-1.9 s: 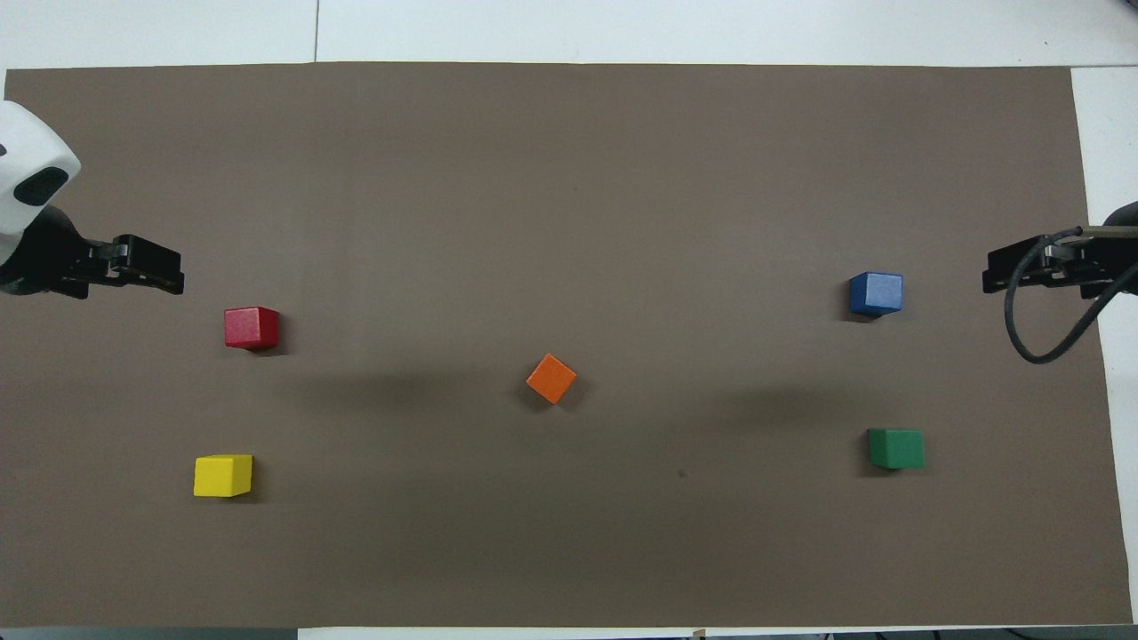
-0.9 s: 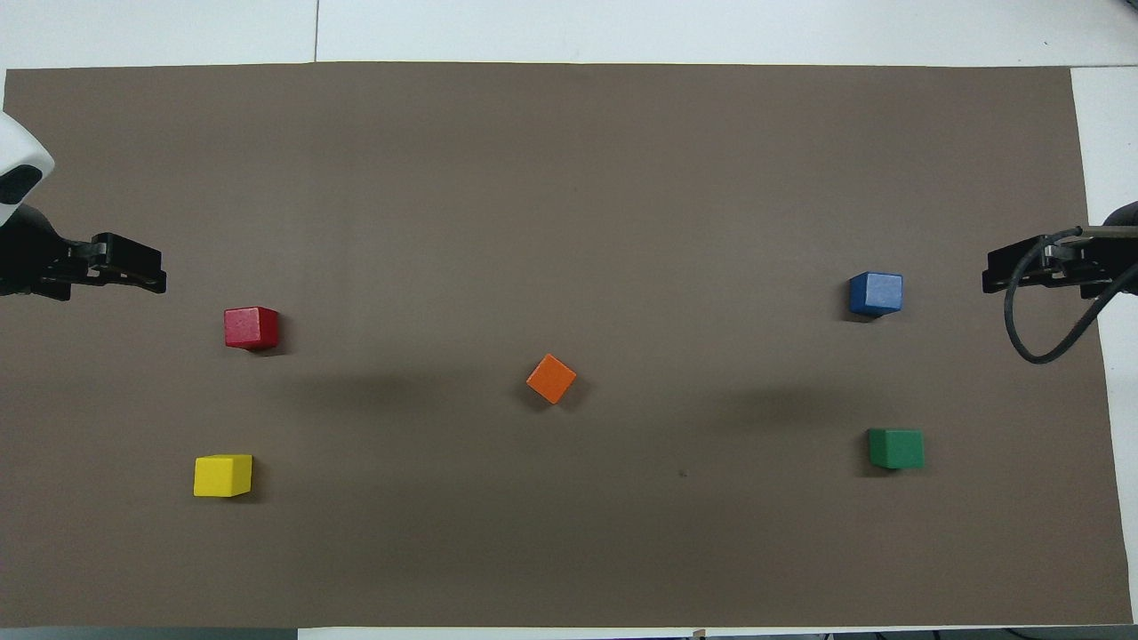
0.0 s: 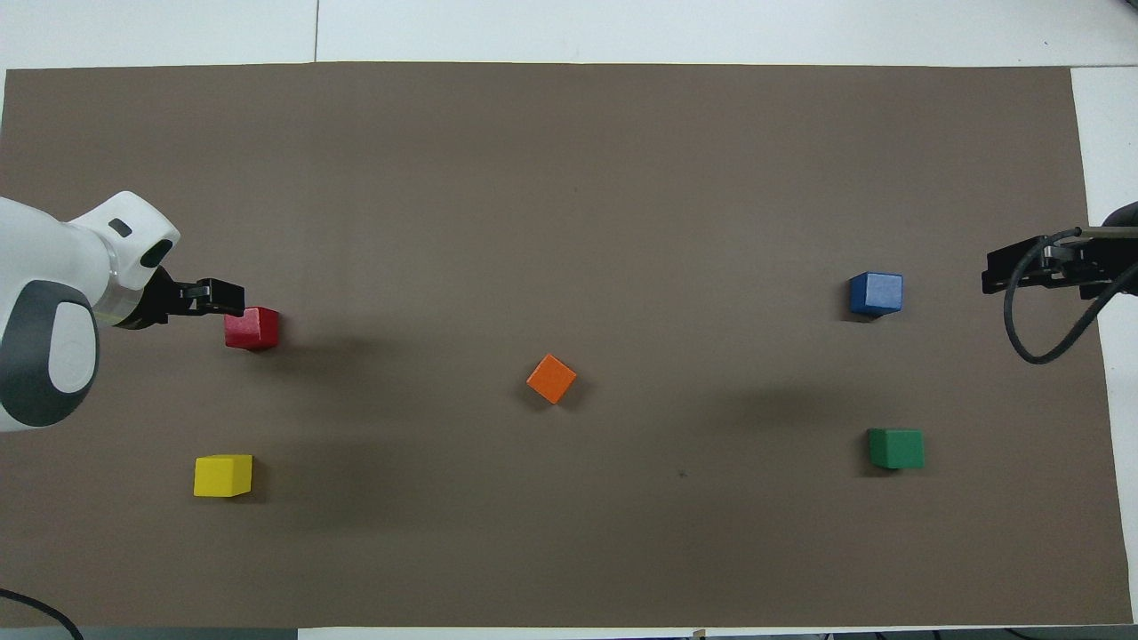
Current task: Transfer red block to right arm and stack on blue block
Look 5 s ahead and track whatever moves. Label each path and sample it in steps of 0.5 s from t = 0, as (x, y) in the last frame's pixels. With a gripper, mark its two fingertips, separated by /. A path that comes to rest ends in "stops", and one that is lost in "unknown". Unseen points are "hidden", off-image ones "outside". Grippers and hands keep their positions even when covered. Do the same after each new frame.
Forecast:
red block: (253, 329) (253, 329) (253, 329) (253, 329) (251, 331) (258, 318) (298, 311) (386, 299) (468, 259) (532, 268) (574, 295)
robot's left gripper: (236, 305)/(166, 312) (254, 312)/(188, 320) (280, 317)/(217, 323) (281, 318)/(219, 325) (272, 323)/(236, 327) (275, 301)/(240, 316) (314, 285)/(288, 318) (411, 275)/(397, 324) (486, 224)/(490, 277) (536, 227)/(549, 277) (580, 269)/(591, 318)
robot's right gripper: (1083, 289)/(991, 283) (1048, 291)/(963, 291) (930, 314)/(888, 314) (845, 328)/(847, 314) (800, 312)/(852, 285) (733, 286)/(793, 260) (686, 292)/(741, 270) (642, 293)/(687, 279) (617, 291)/(660, 280) (597, 298)/(645, 286) (561, 306)/(609, 296)

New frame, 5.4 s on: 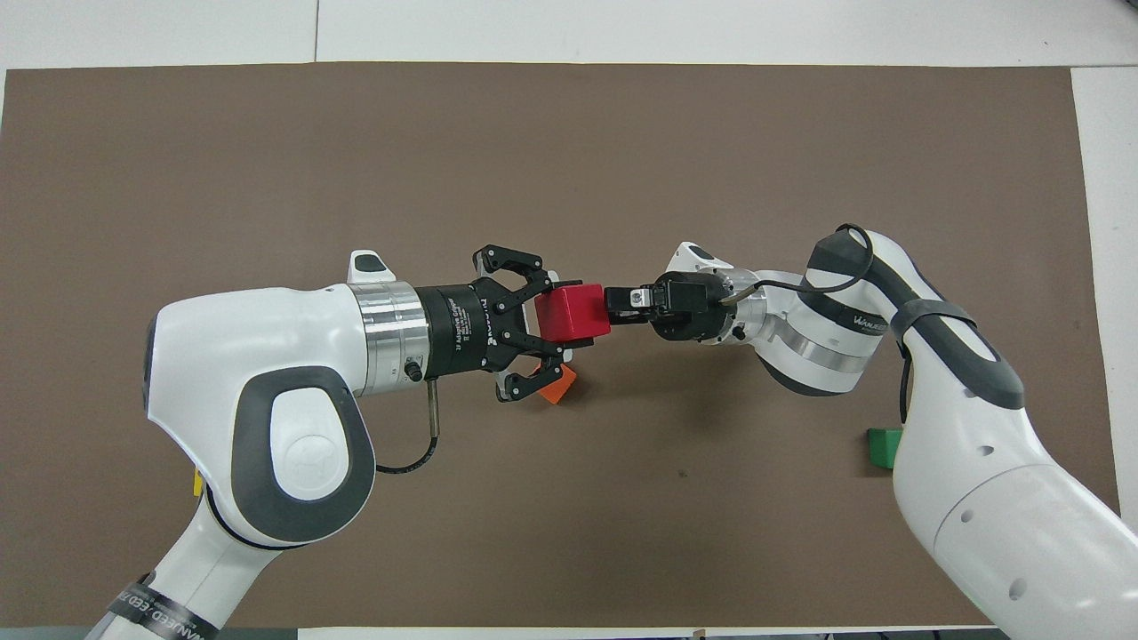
red block: (573, 311) (576, 320) (580, 322) (580, 322) (578, 315) (578, 306) (612, 234) (661, 220) (777, 224) (895, 256) (912, 277)
robot's left gripper: (576, 284)/(586, 334) (581, 290)/(589, 339) (584, 294)/(593, 342) (584, 292)/(593, 341) (548, 256)/(568, 343) (419, 236)/(435, 325) (352, 240)/(347, 324) (270, 250)/(238, 321) (234, 299)/(162, 339) (214, 335)/(134, 355) (211, 319)/(127, 327)
robot's right gripper: (557, 308)/(604, 298) (554, 307)/(599, 297) (554, 303)/(582, 297) (554, 302)/(582, 296) (554, 295)/(580, 289) (557, 274)/(579, 266) (593, 220)/(604, 200) (673, 204)/(663, 182) (822, 203)/(789, 191) (917, 239)/(871, 233) (943, 266)/(895, 266)

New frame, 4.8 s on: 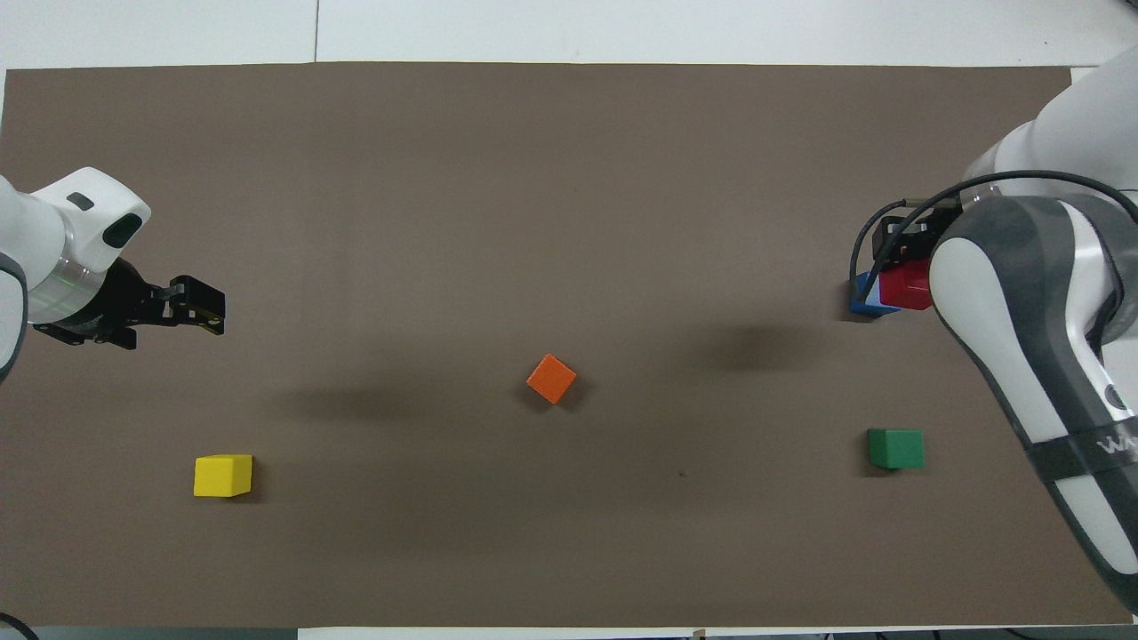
red block: (909, 283) (917, 269) (919, 263) (907, 263) (893, 265) (893, 273) (889, 279) stops
robot's left gripper: (216, 324)/(135, 339) (211, 320)/(127, 326) (211, 324)/(127, 330) (214, 325)/(130, 330) (211, 337)/(125, 342) (209, 330)/(123, 337) (210, 329)/(124, 337) (202, 325)/(118, 338) (204, 325)/(119, 337) (203, 323)/(117, 336) (181, 304)/(92, 316)
robot's right gripper: (932, 265)/(885, 262) (943, 250)/(896, 251) (942, 242)/(896, 242) (929, 243)/(884, 244) (912, 244)/(870, 244) (913, 251)/(872, 250) (908, 262)/(867, 260) (905, 265)/(865, 263) (906, 265)/(866, 263) stops

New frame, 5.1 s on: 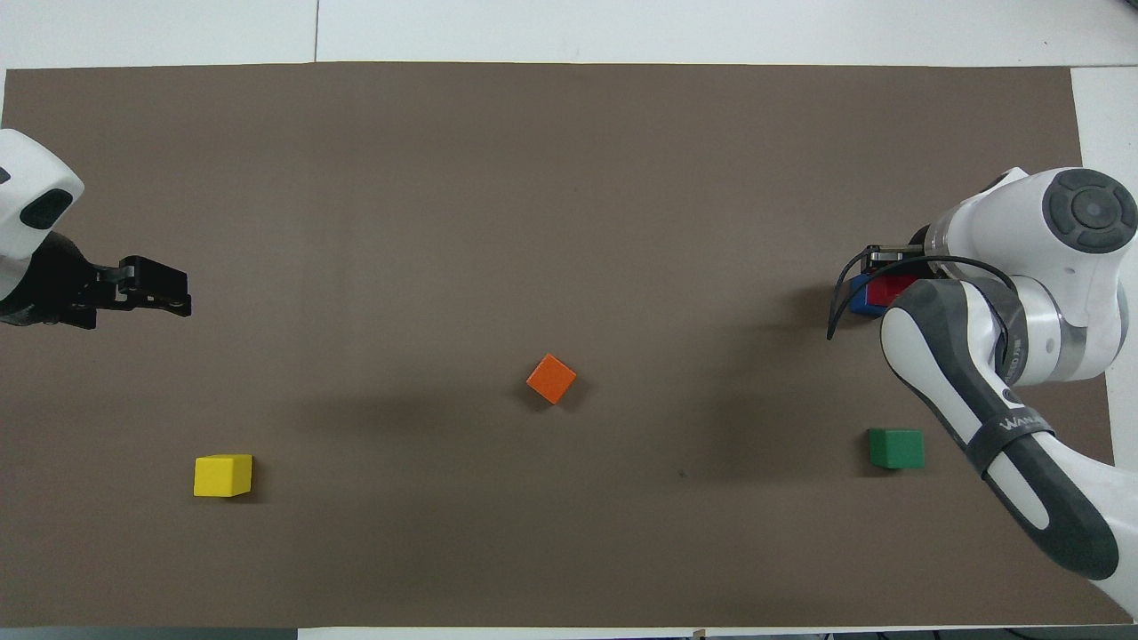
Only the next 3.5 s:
robot's right gripper: (914, 269)/(873, 267) (925, 271)/(863, 269) (934, 268)/(865, 263) (988, 275)/(906, 269) (1048, 304)/(954, 300) (1059, 290)/(968, 290) (1061, 287)/(969, 288) (1068, 285)/(975, 289)

